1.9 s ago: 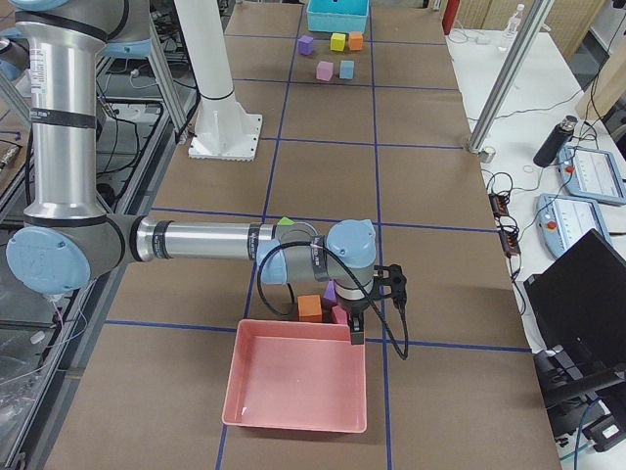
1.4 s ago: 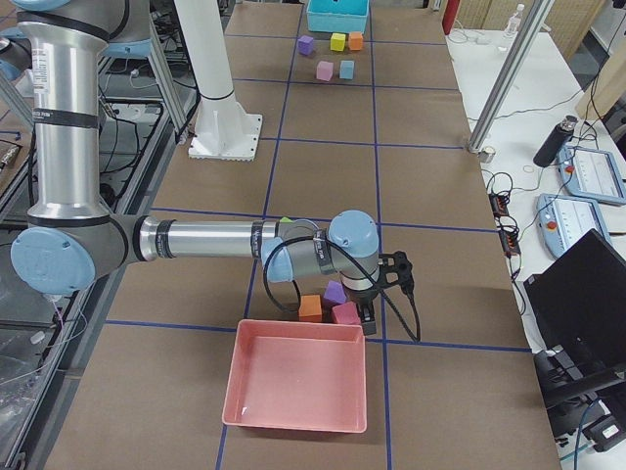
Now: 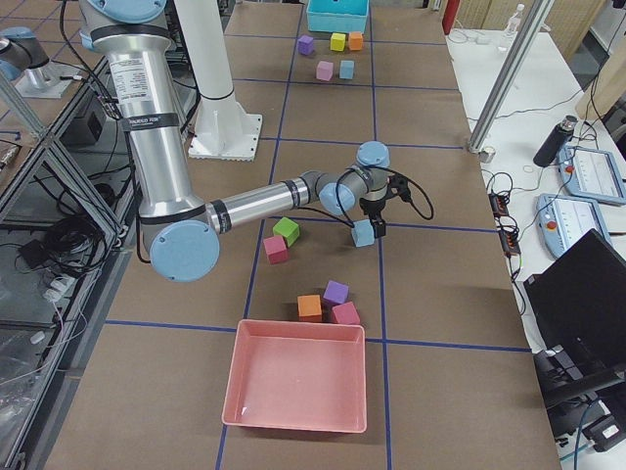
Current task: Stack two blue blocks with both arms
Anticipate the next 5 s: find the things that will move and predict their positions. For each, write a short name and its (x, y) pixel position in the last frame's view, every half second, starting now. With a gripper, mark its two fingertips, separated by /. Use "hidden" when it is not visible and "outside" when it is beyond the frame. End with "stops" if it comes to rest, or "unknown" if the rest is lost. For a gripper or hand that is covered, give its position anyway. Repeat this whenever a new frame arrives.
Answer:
light blue block: (363, 233) (363, 233) (363, 233) (365, 217) (369, 190) (362, 169) (348, 150) (335, 132) stops
robot's left gripper: outside/(334, 2) outside/(334, 2) outside/(334, 2) outside/(335, 2) outside/(335, 2) outside/(335, 2) outside/(335, 3) outside/(335, 3) outside/(334, 3) outside/(335, 2) outside
robot's right gripper: (368, 215)/(378, 237) (362, 221)/(372, 241) (359, 225)/(369, 245) (359, 230)/(366, 244) (369, 196)/(373, 209) (359, 149)/(358, 159) (340, 133)/(339, 141) (333, 130)/(333, 139) (334, 126)/(333, 139) (362, 115)/(362, 130) (410, 131)/(415, 150)

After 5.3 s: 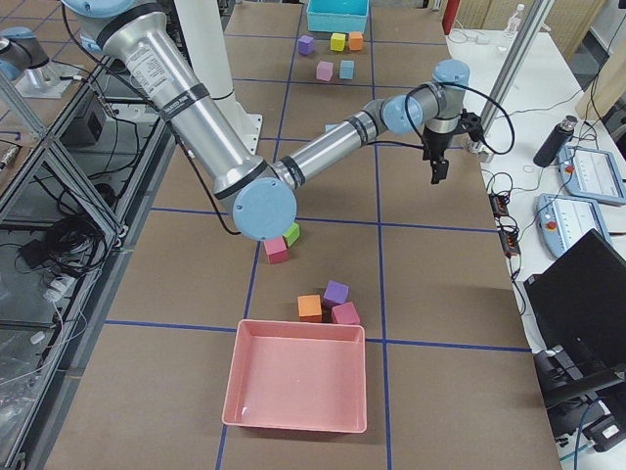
light blue block: (346, 70) (346, 70) (346, 70) (346, 70) (346, 70) (346, 70) (346, 70) (346, 71) (344, 80) (343, 88) (338, 104)
robot's left gripper: outside outside (375, 6)/(369, 14) (363, 32)/(361, 42) (350, 53)/(349, 63) (347, 60)/(346, 70) (345, 64)/(343, 75) (345, 70)/(344, 78) (345, 68)/(344, 74) (342, 82)/(343, 90) (333, 107)/(335, 116)
robot's right gripper: (426, 163)/(434, 185) (401, 253)/(415, 281) (355, 322)/(366, 357) (343, 334)/(352, 370) (336, 340)/(344, 376) (332, 343)/(340, 380) (331, 344)/(339, 380) (331, 344)/(339, 380) (331, 344)/(339, 380) (328, 346)/(335, 383) (327, 347)/(333, 384)

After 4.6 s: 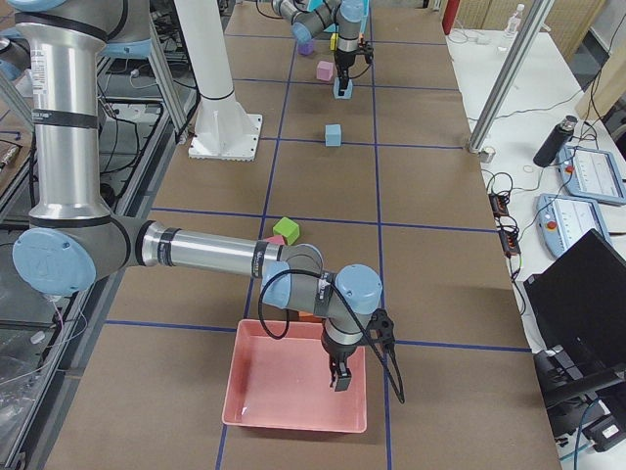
light blue block: (342, 89) (337, 108) (334, 117) (332, 120) stops
robot's left gripper: (340, 88)/(341, 96) (332, 110)/(334, 119) (332, 117)/(333, 125) (330, 119)/(331, 128) (328, 121)/(328, 129) (330, 120)/(330, 129) (333, 120)/(333, 129) (332, 121)/(331, 129) (330, 121)/(329, 130) (330, 118)/(329, 129) (329, 98)/(329, 110)

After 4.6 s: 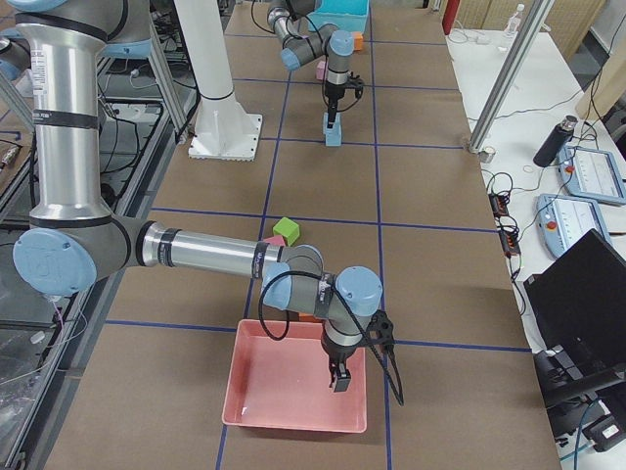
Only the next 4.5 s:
robot's left gripper: (330, 115)/(330, 128) (330, 91)/(329, 103) (353, 55)/(351, 66) (370, 15)/(364, 25) outside outside stops

